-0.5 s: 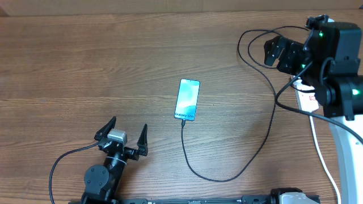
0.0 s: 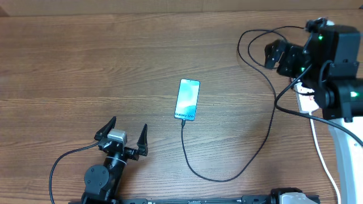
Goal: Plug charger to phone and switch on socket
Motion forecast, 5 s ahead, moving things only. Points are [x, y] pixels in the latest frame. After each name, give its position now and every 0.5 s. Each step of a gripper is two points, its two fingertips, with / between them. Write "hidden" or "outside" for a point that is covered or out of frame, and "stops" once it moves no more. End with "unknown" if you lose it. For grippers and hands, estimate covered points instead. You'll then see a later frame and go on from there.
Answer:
robot's right gripper: [267, 51]/[299, 59] [254, 84]/[281, 90] [244, 99]/[269, 104] [240, 112]/[263, 116] [241, 111]/[264, 114] [241, 122]/[263, 125] [241, 126]/[264, 129] [244, 126]/[266, 128] [246, 121]/[270, 121] [247, 120]/[271, 120] [250, 117]/[274, 116]

